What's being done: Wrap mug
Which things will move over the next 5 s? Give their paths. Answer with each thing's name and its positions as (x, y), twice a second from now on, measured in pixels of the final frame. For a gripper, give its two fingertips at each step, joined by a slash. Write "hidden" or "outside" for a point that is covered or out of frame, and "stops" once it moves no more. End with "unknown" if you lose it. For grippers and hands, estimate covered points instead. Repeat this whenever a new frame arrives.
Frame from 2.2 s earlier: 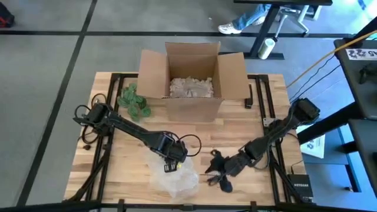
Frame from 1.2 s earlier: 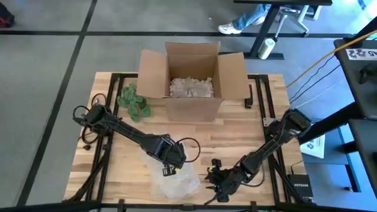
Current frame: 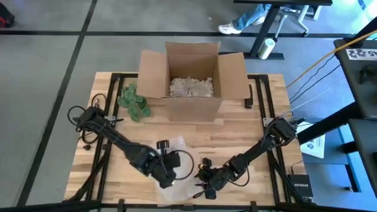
clear bubble wrap sheet: (174, 170) (169, 170) (167, 170) (165, 167) (164, 164) stops
left gripper: (177, 164)/(176, 167) (172, 175)/(171, 177) (163, 177)/(163, 179) (160, 166)/(160, 168) (160, 158)/(159, 160) (160, 154)/(159, 155) (160, 150)/(160, 151) (162, 152)/(161, 154) (164, 154)/(163, 156) stops
right gripper: (194, 176)/(194, 185) (190, 178)/(190, 181) (186, 180)/(187, 182) (182, 178)/(182, 179) (179, 173)/(179, 175) (177, 170)/(177, 171) (174, 166)/(175, 168) (172, 163)/(172, 165) (169, 161)/(170, 163) (166, 154)/(167, 156) (166, 155)/(166, 157)

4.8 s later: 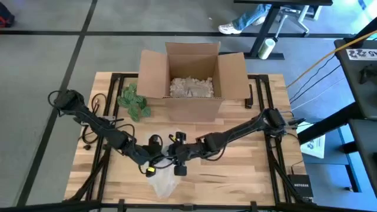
clear bubble wrap sheet: (165, 163) (166, 164) (166, 164) (166, 164) (166, 164) (165, 164) (166, 164) (170, 165) stops
left gripper: (164, 154)/(164, 156) (165, 155)/(166, 158) (157, 162)/(158, 164) (147, 164)/(147, 166) (140, 169)/(141, 171) (145, 164)/(146, 171) (148, 165)/(148, 168) (156, 167)/(156, 169) (163, 164)/(163, 166) (166, 162)/(166, 163) (167, 161)/(167, 163)

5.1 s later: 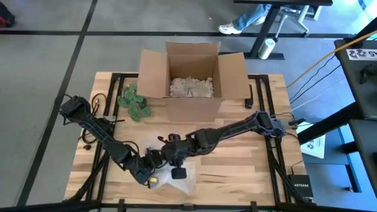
clear bubble wrap sheet: (171, 164) (171, 164) (173, 164) (174, 161) (175, 161) (178, 161) (179, 156) stops
left gripper: (167, 161)/(167, 163) (166, 161)/(166, 163) (164, 160)/(164, 162) (163, 160)/(163, 161) (164, 160)/(164, 161) (166, 155)/(166, 157) (168, 155)/(168, 157) (169, 155)/(169, 157) (168, 153)/(168, 156) (165, 152)/(165, 155) (153, 152)/(153, 154)
right gripper: (161, 156)/(163, 163) (163, 154)/(165, 163) (168, 151)/(170, 161) (175, 146)/(176, 156) (171, 154)/(172, 161) (166, 161)/(167, 164) (180, 164)/(180, 167) (176, 161)/(177, 164) (170, 158)/(171, 161) (166, 156)/(167, 158) (168, 155)/(168, 157)

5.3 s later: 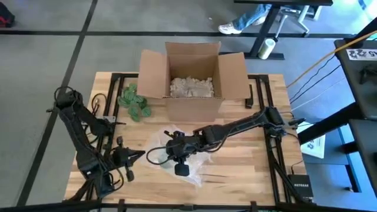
clear bubble wrap sheet: (177, 155) (178, 155) (179, 154) (181, 153) (184, 154) (192, 153) stops
left gripper: (145, 151)/(145, 153) (143, 153)/(143, 155) (144, 160)/(144, 162) (150, 162)/(150, 164) (157, 163)/(157, 165) (166, 160)/(166, 162) (173, 158)/(173, 160) (170, 160)/(170, 162) (165, 164)/(165, 165) (161, 167)/(161, 169) (165, 166)/(165, 168)
right gripper: (168, 154)/(169, 157) (164, 156)/(165, 158) (161, 157)/(162, 159) (161, 157)/(162, 160) (162, 158)/(163, 160) (169, 157)/(169, 159) (172, 158)/(172, 160) stops

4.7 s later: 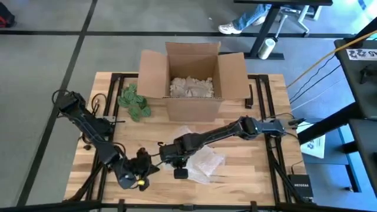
left gripper: (160, 168)/(160, 170) (168, 164)/(168, 167) (171, 167)/(171, 169) (172, 165)/(172, 167) (173, 164)/(173, 166) (173, 164)/(173, 166) (171, 166)/(171, 168) (167, 168)/(167, 170) (157, 168)/(157, 170) (145, 166)/(145, 168) (137, 166)/(137, 168)
right gripper: (171, 160)/(171, 162) (171, 160)/(171, 162) (171, 160)/(171, 163) (170, 159)/(171, 163) (171, 157)/(173, 161) (175, 154)/(176, 158) (177, 153)/(178, 157) (176, 151)/(177, 155) (169, 147)/(170, 150) (166, 160)/(166, 163) (161, 170)/(161, 173)

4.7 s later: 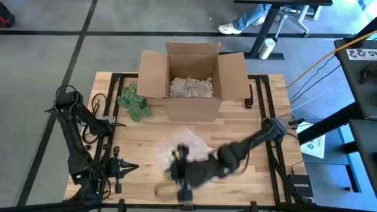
left gripper: (139, 165)/(139, 167) (136, 167)/(136, 168) (133, 163)/(133, 164) (130, 146)/(130, 148) (131, 130)/(131, 132) (137, 127)/(137, 129) (144, 126)/(144, 128) (150, 125)/(150, 127) stops
right gripper: (165, 170)/(166, 173) (158, 171)/(158, 174) (167, 160)/(167, 164) (193, 143)/(193, 146) (210, 141)/(210, 147) (219, 145)/(217, 155) (211, 145)/(210, 154) (206, 147)/(205, 155) (206, 155)/(207, 161) (201, 149)/(202, 151) (191, 155)/(192, 157)

